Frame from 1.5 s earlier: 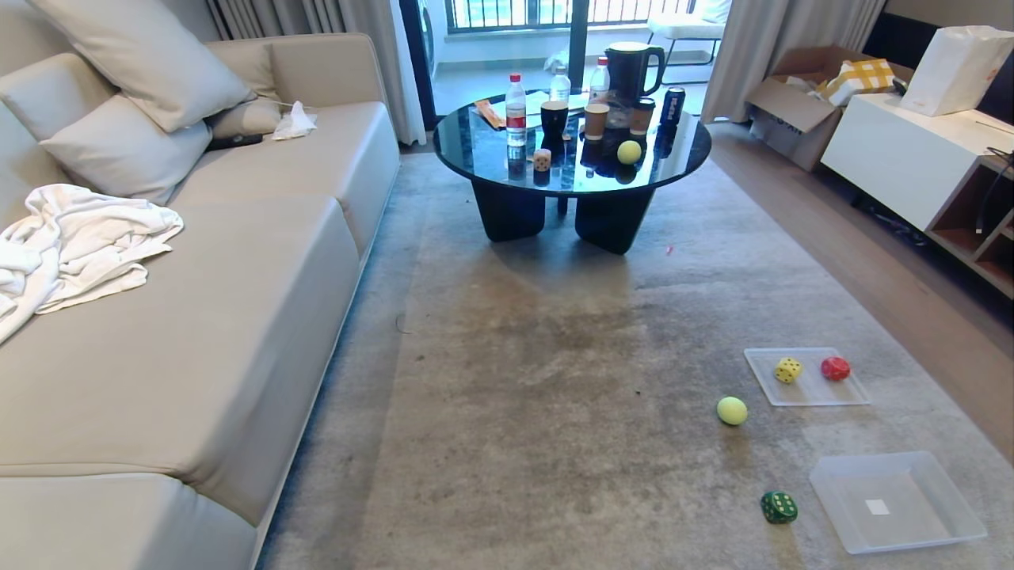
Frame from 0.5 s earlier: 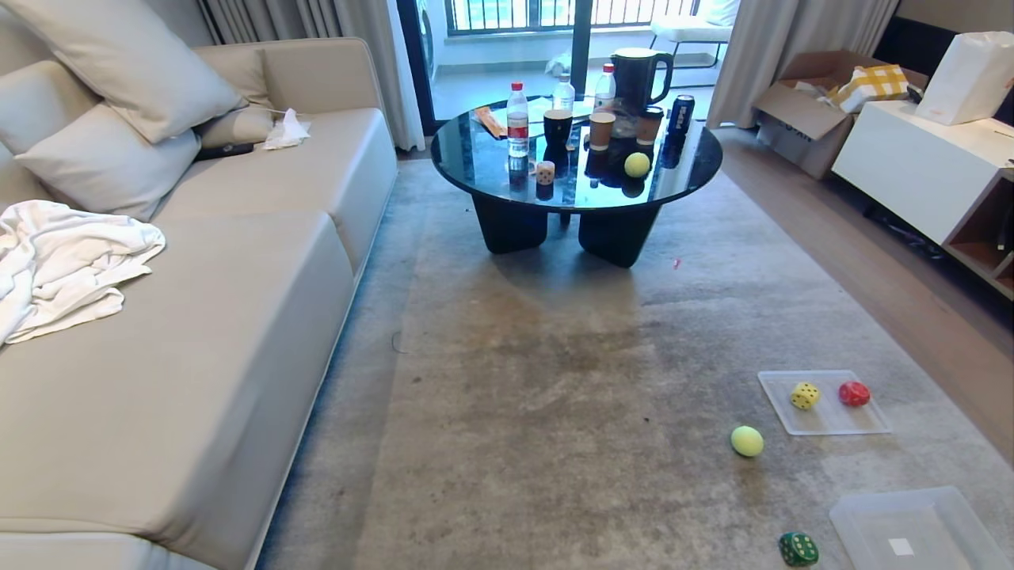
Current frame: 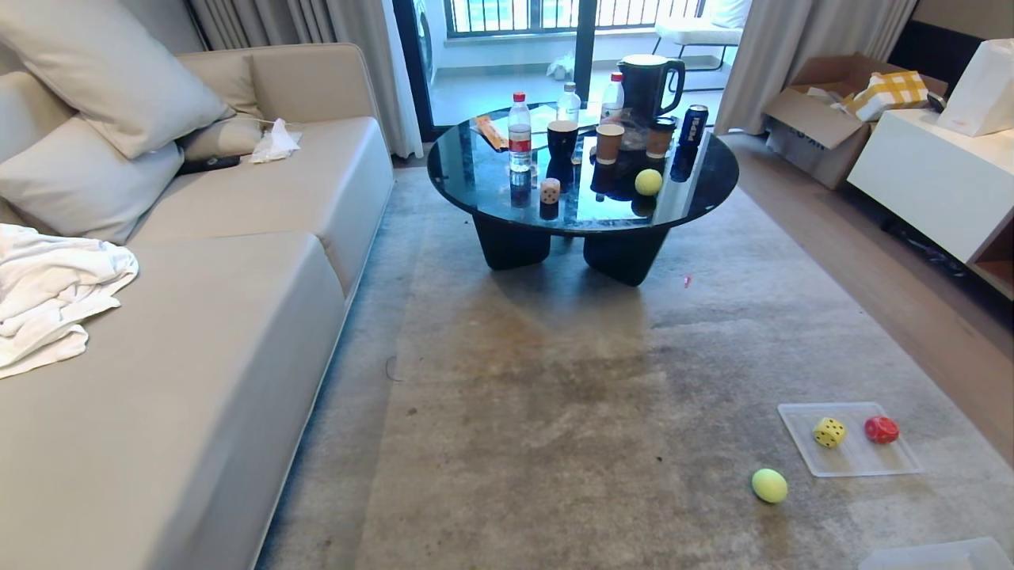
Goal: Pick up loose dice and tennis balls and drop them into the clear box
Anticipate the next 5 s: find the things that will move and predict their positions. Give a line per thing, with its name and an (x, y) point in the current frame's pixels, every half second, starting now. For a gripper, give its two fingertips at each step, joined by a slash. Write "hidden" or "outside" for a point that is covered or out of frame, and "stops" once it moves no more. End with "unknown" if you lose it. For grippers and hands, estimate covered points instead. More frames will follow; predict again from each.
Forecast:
green die: hidden hidden hidden (755, 562) (694, 528) (653, 500) (647, 480) (642, 458) (642, 448) (645, 426) (649, 405)
yellow-green tennis ball: (768, 484) (744, 476) (720, 468) (688, 457) (625, 437) (582, 421) (579, 406) (577, 388) (577, 378) (579, 354) (581, 329)

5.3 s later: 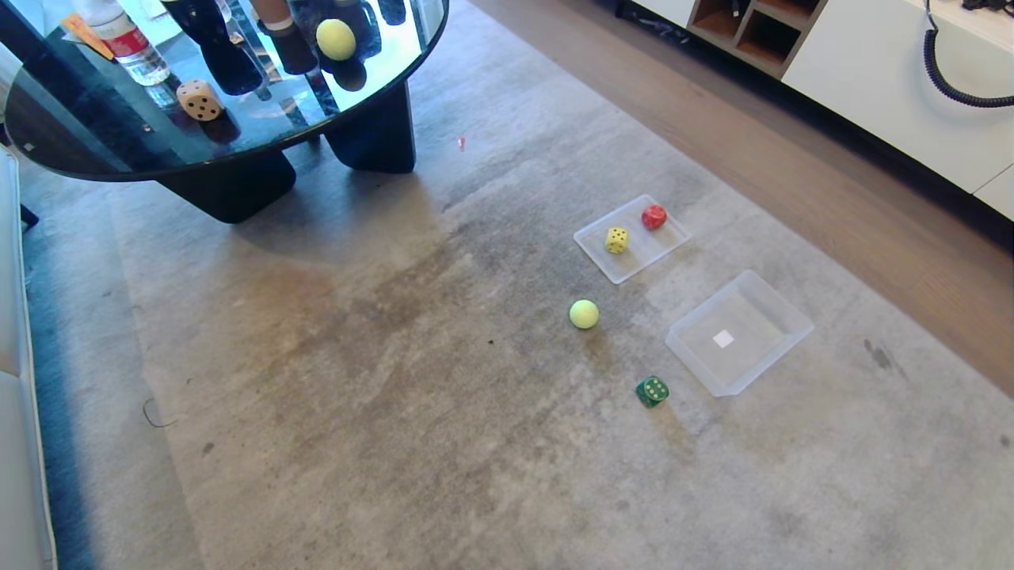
green die: (651, 391) (659, 372) (668, 352) (678, 333) (688, 314) (703, 297) (715, 287) stops
yellow-green tennis ball: (583, 314) (588, 288) (594, 262) (601, 235) (608, 209) (619, 179) (627, 160) stops
robot's right gripper: outside outside outside outside outside outside outside outside (925, 379)/(927, 379) (786, 326)/(798, 328) (721, 324)/(767, 317)

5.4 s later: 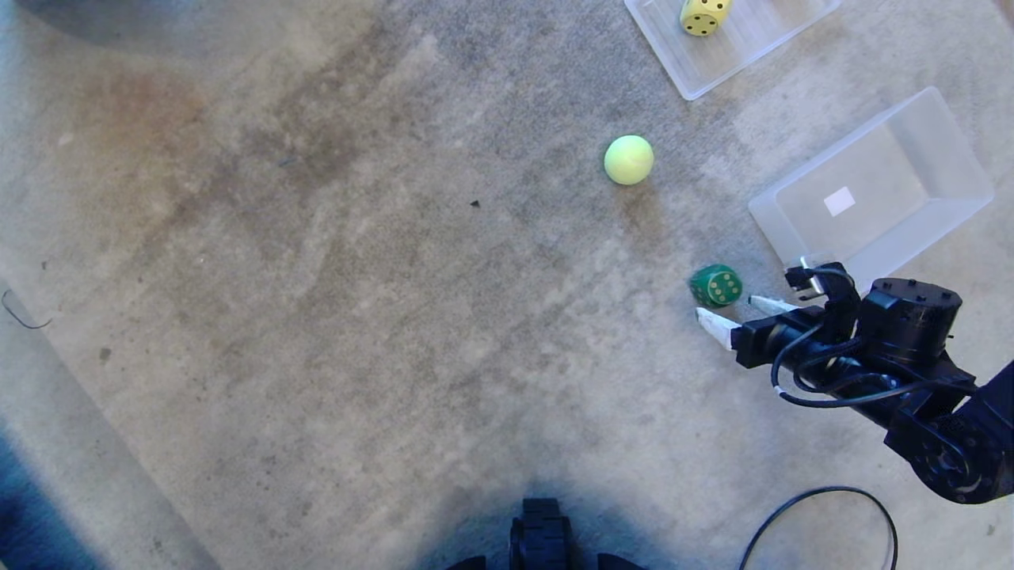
green die: (715, 287) (715, 287) (715, 287) (720, 284) (730, 281) (814, 239) (829, 245) (837, 253) stops
robot's right gripper: (702, 316)/(755, 301) (708, 320)/(765, 296) (696, 303)/(754, 279) (703, 294)/(737, 280) (710, 292)/(740, 280) (781, 248)/(820, 241) (841, 212)/(910, 213) (873, 207)/(942, 217) (994, 363)/(996, 363) outside outside

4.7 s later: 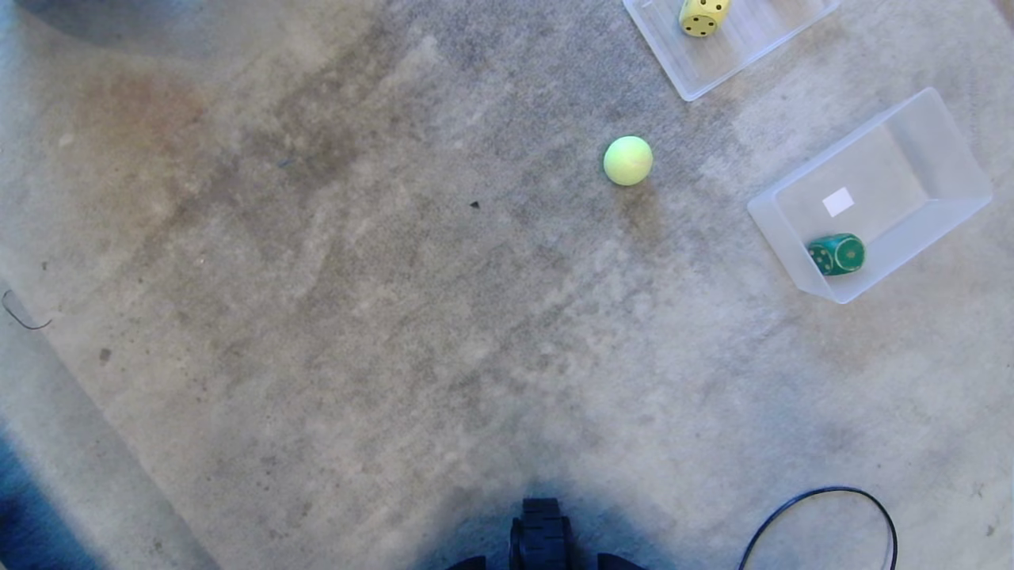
green die: (837, 253) (837, 253) (837, 253) (837, 253) (830, 258) (804, 276) (780, 296) (767, 308) (764, 312) (791, 329) (838, 361)
yellow-green tennis ball: (627, 160) (627, 160) (627, 160) (627, 160) (625, 167) (614, 193) (604, 221) (599, 239) (597, 244) (626, 249) (675, 261)

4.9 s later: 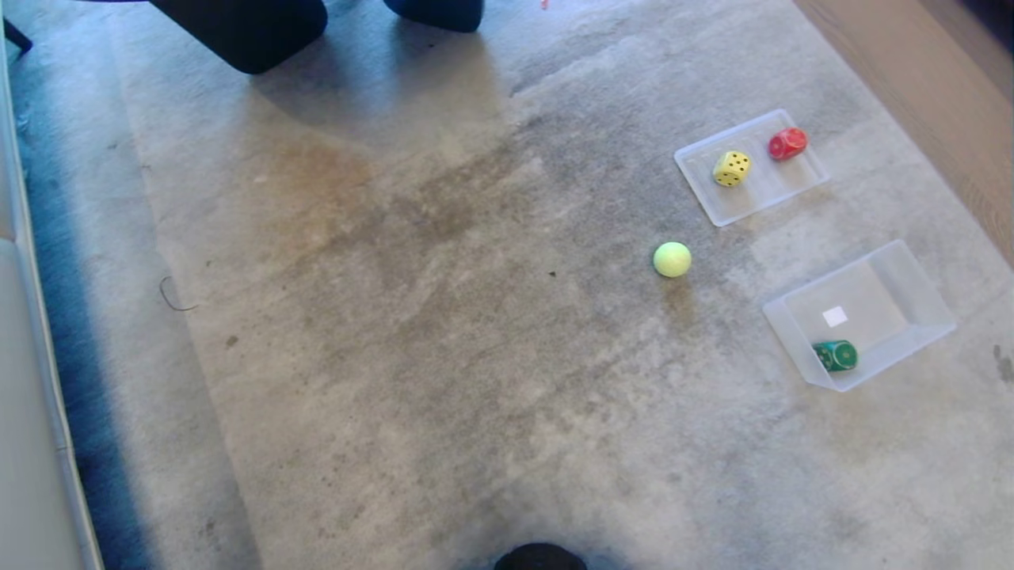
green die: (835, 356) (847, 373) (858, 395) (867, 441) (868, 446) (882, 435) (903, 421) (924, 410) (931, 408) stops
yellow-green tennis ball: (672, 258) (684, 271) (695, 289) (702, 330) (703, 334) (716, 319) (734, 299) (755, 283) (762, 278) stops

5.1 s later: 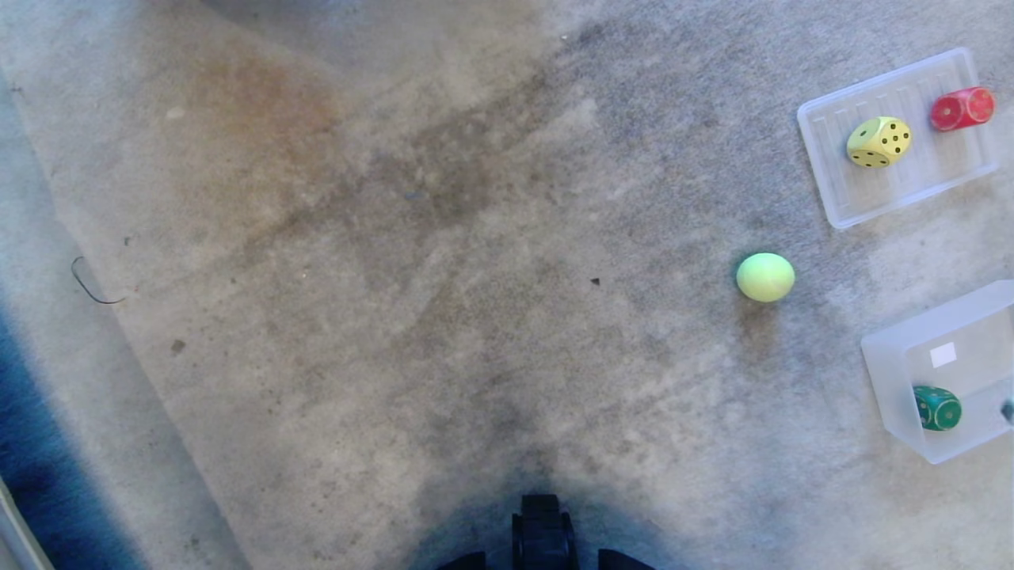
yellow-green tennis ball: (764, 277) (764, 277) (764, 277) (764, 277) (773, 280) (784, 284) (809, 299) (892, 352) hidden hidden hidden
robot's right gripper: outside (851, 304)/(853, 305) (775, 295)/(815, 304) (761, 278)/(816, 292) (743, 273)/(799, 292) (749, 271)/(785, 281) (769, 289)/(807, 298) (875, 372)/(927, 379) outside outside outside

